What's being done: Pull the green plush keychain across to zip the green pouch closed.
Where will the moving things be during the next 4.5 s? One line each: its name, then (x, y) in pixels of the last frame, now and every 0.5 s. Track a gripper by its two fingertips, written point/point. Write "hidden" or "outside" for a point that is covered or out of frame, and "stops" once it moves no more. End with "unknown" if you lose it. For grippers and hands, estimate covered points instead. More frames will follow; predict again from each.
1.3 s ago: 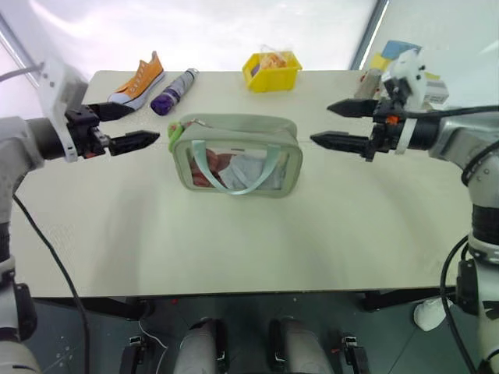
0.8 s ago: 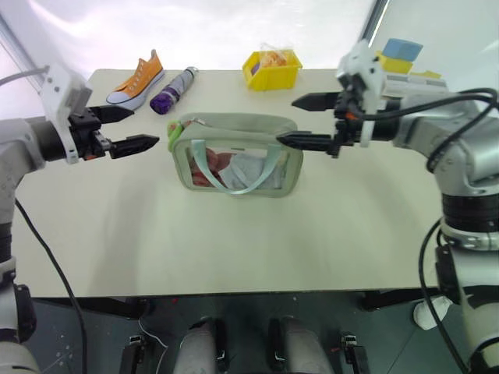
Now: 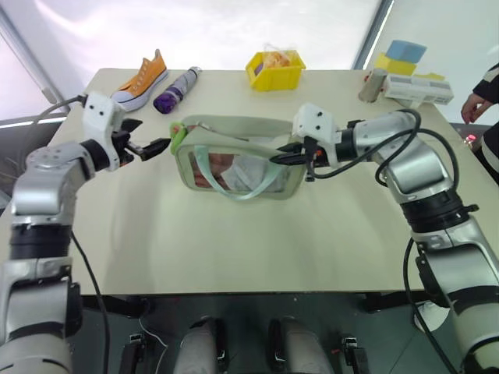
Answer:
green plush keychain: (178, 137) (176, 133) (198, 125) (223, 120) (229, 119) (231, 118) (233, 118) (264, 108) (317, 125) hidden
left gripper: (143, 122)/(171, 140) (165, 122)/(175, 131) (192, 113)/(197, 123) (197, 115)/(208, 136) (179, 141)/(195, 166) (188, 146)/(194, 155) (192, 149)/(194, 151) (194, 149)/(195, 151) (195, 153)/(196, 155) (195, 155)/(197, 157)
right gripper: (276, 149)/(269, 159) (275, 148)/(268, 158) (273, 145)/(266, 155) (271, 142)/(264, 152) (267, 138)/(260, 149) (246, 120)/(238, 144) (234, 117)/(226, 140) (259, 107)/(255, 117) (310, 121)/(310, 129) (319, 153)/(319, 161)

